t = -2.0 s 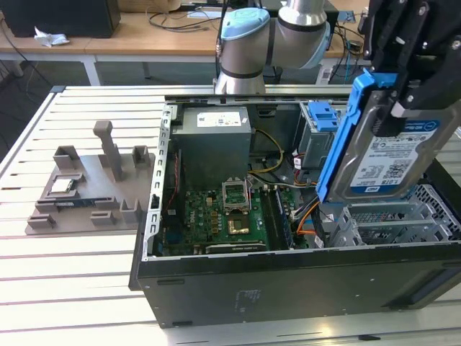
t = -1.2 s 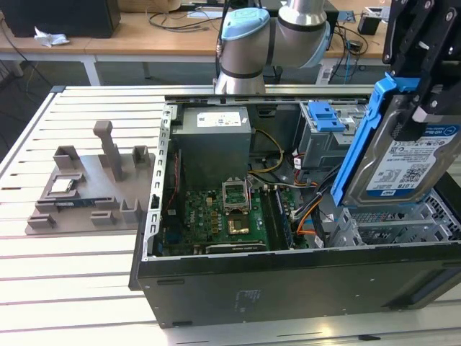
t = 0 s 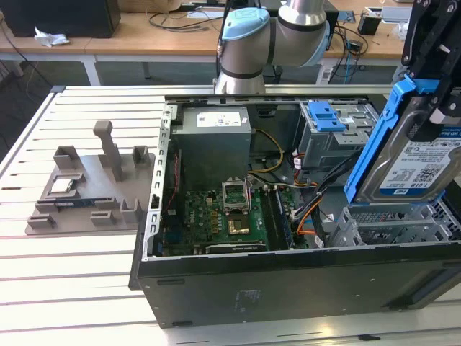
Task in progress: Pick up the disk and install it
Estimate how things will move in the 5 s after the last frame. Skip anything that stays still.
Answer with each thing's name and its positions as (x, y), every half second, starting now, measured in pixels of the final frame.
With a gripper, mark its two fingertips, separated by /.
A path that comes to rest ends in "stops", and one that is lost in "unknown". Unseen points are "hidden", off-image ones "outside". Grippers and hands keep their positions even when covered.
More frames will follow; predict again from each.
hard drive in blue caddy: (424, 142) (432, 144) (437, 147) (438, 149) (438, 150) (438, 150) (436, 153) (434, 156) (431, 157) (429, 159) (426, 162)
gripper: (400, 120)/(412, 138) (408, 121)/(421, 138) (413, 127)/(425, 144) (413, 130)/(425, 148) (413, 130)/(425, 148) (412, 130)/(425, 148) (410, 133)/(422, 151) (409, 136)/(420, 154) (407, 138)/(418, 155) (404, 138)/(415, 155) (401, 143)/(412, 160)

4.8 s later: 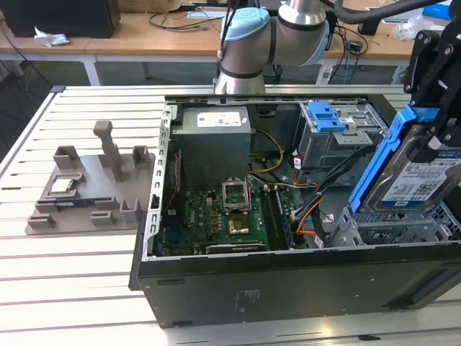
hard drive in blue caddy: (427, 161) (425, 164) (423, 168) (420, 171) (419, 173) (418, 175) (415, 178) (414, 180) (412, 182) (411, 184) (409, 188)
gripper: (401, 141)/(412, 159) (401, 146)/(412, 163) (399, 148)/(410, 165) (397, 152)/(408, 169) (396, 154)/(406, 171) (394, 157)/(404, 174) (392, 160)/(402, 176) (391, 162)/(401, 179) (390, 164)/(399, 180) (388, 166)/(398, 183) (387, 168)/(396, 185)

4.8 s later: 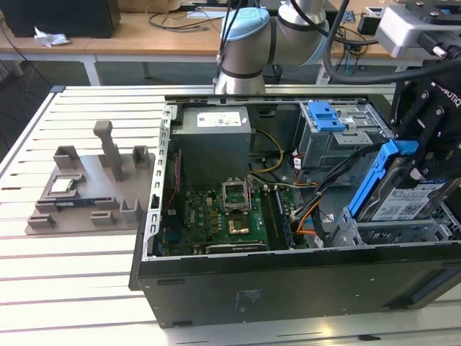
hard drive in blue caddy: (410, 186) (407, 190) (393, 211) (371, 242) stops
gripper: (387, 167)/(397, 184) (385, 170)/(394, 187) (384, 173)/(393, 190) (383, 170)/(394, 192) (383, 172)/(393, 191) (386, 178)/(389, 185) (388, 182)/(388, 182) (388, 182)/(388, 182) (394, 176)/(394, 176) (402, 171)/(402, 172) (406, 171)/(406, 171)

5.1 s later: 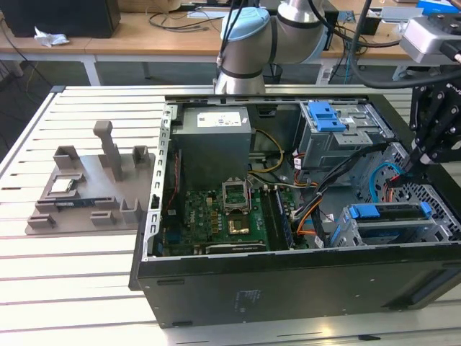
gripper: (406, 170)/(407, 170) (412, 168)/(413, 168) (418, 167)/(418, 167) (418, 167)/(418, 167) (418, 167)/(418, 167) (418, 167)/(418, 167) (414, 161)/(422, 173) (414, 159)/(426, 176) (409, 166)/(420, 183) (405, 169)/(416, 186) (404, 171)/(414, 188)

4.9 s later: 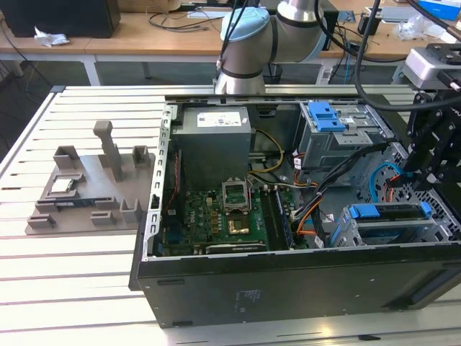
black SATA connector with wires: (407, 180) (407, 181) (407, 181) (406, 182) (406, 182) (405, 185) (404, 189) (403, 193) (401, 195) (400, 196) (399, 198)
gripper: (404, 171)/(414, 188) (404, 171)/(414, 188) (407, 177)/(411, 183) (408, 178)/(410, 182) (407, 180)/(410, 183) (407, 184)/(410, 187) (409, 189)/(411, 193) (405, 194)/(408, 198) (402, 196)/(404, 200) stops

